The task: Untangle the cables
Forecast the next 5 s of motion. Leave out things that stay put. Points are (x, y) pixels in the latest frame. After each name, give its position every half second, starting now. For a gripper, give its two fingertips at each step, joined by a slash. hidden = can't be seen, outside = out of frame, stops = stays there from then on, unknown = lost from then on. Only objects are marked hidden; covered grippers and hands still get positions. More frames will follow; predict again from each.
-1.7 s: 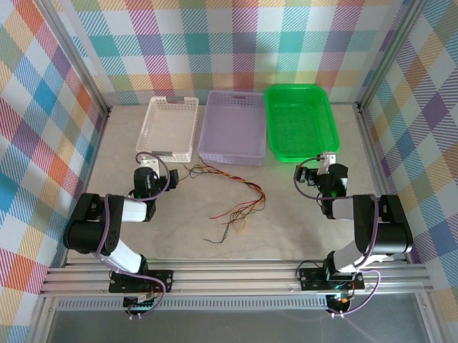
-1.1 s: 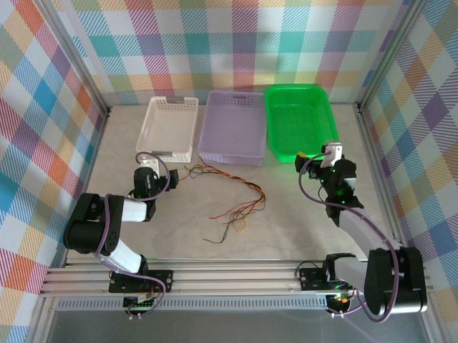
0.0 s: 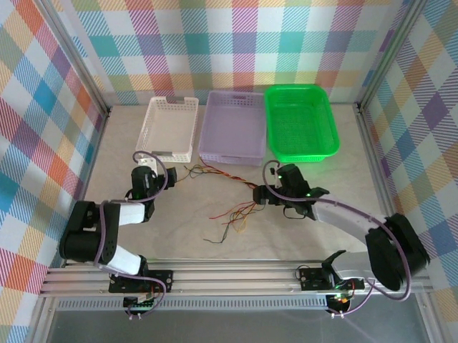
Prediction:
tangled bundle of wires: (233, 191) (233, 191) (233, 191) (234, 192) (238, 193) (241, 193) (242, 193) (240, 196) (237, 196) (233, 194) (218, 197)
red wire: (242, 187) (242, 187) (242, 187) (242, 187) (243, 189) (242, 189) (241, 190) (235, 190) (232, 190) (227, 190) (213, 191)
robot's left gripper: (145, 170)/(169, 168) (132, 157)/(158, 152) (124, 180)/(145, 165) (139, 192)/(159, 176) (151, 197)/(171, 182) (166, 199)/(189, 188) (178, 198)/(199, 185) (189, 195)/(206, 178) (191, 190)/(203, 173) (195, 180)/(195, 179) (192, 175)/(192, 175)
robot's right gripper: (256, 193)/(275, 192) (253, 193)/(270, 192) (256, 198)/(271, 197) (256, 197)/(267, 196) (261, 197)/(267, 196) (263, 195)/(263, 195) (256, 189)/(257, 189) (252, 188)/(252, 188) (246, 193)/(247, 193) (244, 195)/(244, 195) (244, 197)/(252, 188)

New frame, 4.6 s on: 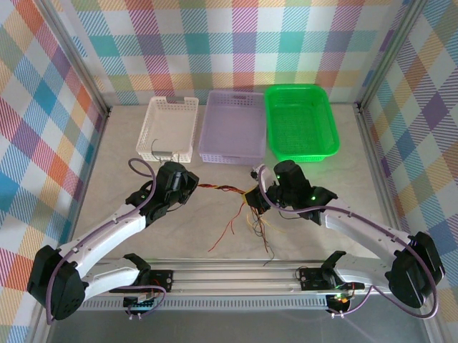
tangled bundle of wires: (232, 193) (215, 198) (220, 179) (224, 181) (226, 180) (228, 173) (228, 163) (227, 161) (224, 168) (221, 182) (223, 182)
red wire: (226, 190) (210, 191) (220, 171) (223, 173) (225, 171) (228, 162) (228, 154) (227, 155) (223, 163) (221, 176) (222, 177)
robot's left gripper: (195, 179)/(195, 179) (191, 173)/(192, 172) (214, 153)/(215, 153) (224, 158)/(224, 158) (221, 155)/(228, 156) (217, 182)/(225, 186) (227, 199)/(232, 203) (231, 201)/(231, 201) (225, 195)/(225, 195) stops
robot's right gripper: (244, 195)/(244, 195) (244, 196)/(252, 186) (231, 185)/(238, 176) (223, 185)/(226, 182) (226, 181)/(226, 181) (229, 166)/(229, 166) (228, 166)/(228, 166) (227, 168)/(228, 168) (230, 179)/(238, 173) (228, 187)/(233, 183) (228, 188)/(230, 186)

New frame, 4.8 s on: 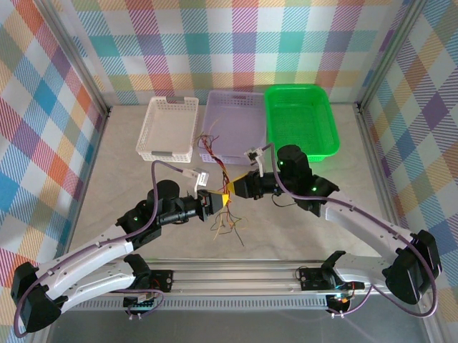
tangled bundle of wires: (223, 182) (223, 183) (223, 185) (232, 191) (229, 196) (216, 199) (214, 199) (222, 197) (216, 198) (202, 200) (188, 202)
red wire: (222, 177) (222, 178) (224, 180) (236, 184) (234, 187) (219, 190) (216, 191) (225, 190) (219, 191) (204, 194) (188, 197)
robot's left gripper: (227, 197)/(227, 197) (227, 197)/(227, 197) (223, 199)/(223, 199) (210, 203)/(210, 203) (191, 199)/(191, 199) (177, 198)/(177, 198) (215, 188)/(215, 188) (223, 187)/(223, 187) (222, 188)/(222, 188) (206, 190)/(206, 190) (187, 191)/(187, 191)
robot's right gripper: (228, 187)/(230, 184) (228, 190)/(229, 189) (236, 188)/(237, 188) (263, 175)/(263, 175) (299, 164)/(299, 164) (299, 163)/(301, 164) (242, 192)/(249, 184) (225, 193)/(232, 186) (226, 189)/(227, 188) (248, 180)/(248, 180) (296, 170)/(296, 170)

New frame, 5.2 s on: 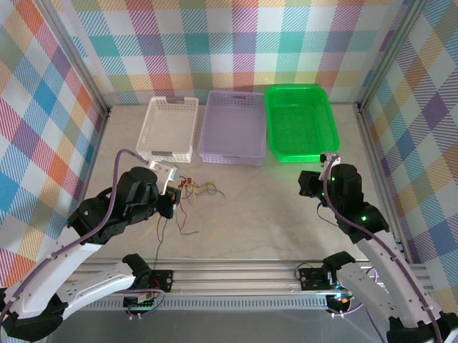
tangled bundle of wires: (182, 203) (203, 202) (213, 201) (214, 202) (215, 203) (222, 189) (255, 191) (286, 197) (278, 198) stops
red wire: (182, 198) (205, 196) (215, 194) (217, 196) (218, 196) (215, 187) (195, 182) (179, 174) (199, 150) (225, 113) (232, 122)
robot's left gripper: (179, 191)/(179, 191) (201, 188)/(201, 188) (210, 188)/(210, 188) (211, 190)/(211, 190) (211, 192)/(212, 192) (201, 194)/(201, 194) (179, 192)/(180, 192) (168, 190)/(168, 190) (197, 164)/(197, 164) (222, 122)/(223, 122) (232, 124)/(232, 124)
robot's right gripper: (301, 173)/(301, 173) (247, 192)/(254, 187) (225, 197)/(235, 191) (221, 186)/(231, 184) (217, 185)/(224, 184) (234, 178)/(234, 178) (286, 172)/(286, 172) (296, 181)/(297, 181) (293, 181)/(293, 181) stops

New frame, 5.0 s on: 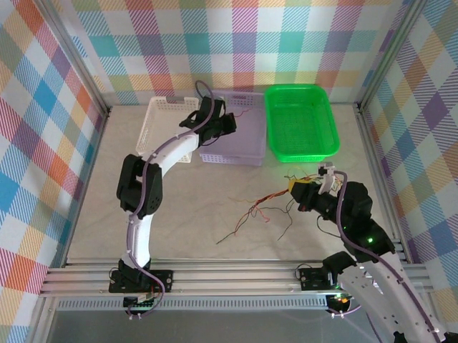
tangled bundle of wires: (278, 198) (280, 200) (277, 199) (273, 195) (267, 192) (266, 192) (265, 193) (264, 194) (257, 193) (251, 192) (248, 191)
red wire: (232, 122) (233, 127) (235, 135) stops
robot's left gripper: (232, 123)/(232, 123) (233, 132)/(236, 131) (233, 133)/(240, 131) (232, 149)/(240, 147) (231, 198)/(238, 198) (246, 206)/(251, 207) (252, 213)/(257, 214) (255, 216)/(256, 216) (247, 204)/(247, 204) (252, 197)/(253, 197) (249, 198)/(249, 198)
robot's right gripper: (290, 181)/(290, 181) (291, 184)/(291, 184) (289, 183)/(289, 183) (282, 178)/(282, 178) (274, 174)/(275, 174) (271, 174)/(271, 174) (269, 176)/(269, 176) (268, 177)/(268, 177) (267, 179)/(273, 177) (252, 185)/(256, 184) (252, 185)/(252, 185)

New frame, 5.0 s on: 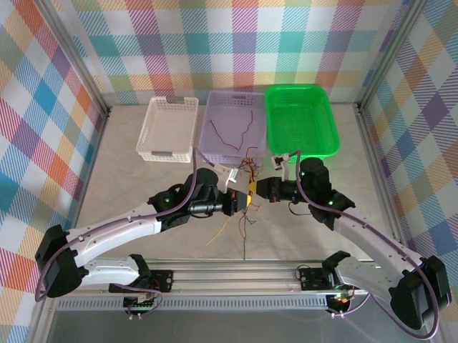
robot's left gripper: (249, 198)/(249, 198) (228, 187)/(228, 187) (239, 201)/(240, 202) (247, 197)/(251, 198) (249, 199)/(252, 200) (248, 199)/(248, 199) (232, 192)/(232, 193) (243, 202)/(247, 203) (250, 207)/(254, 209) (253, 204)/(253, 204) (251, 199)/(251, 199)

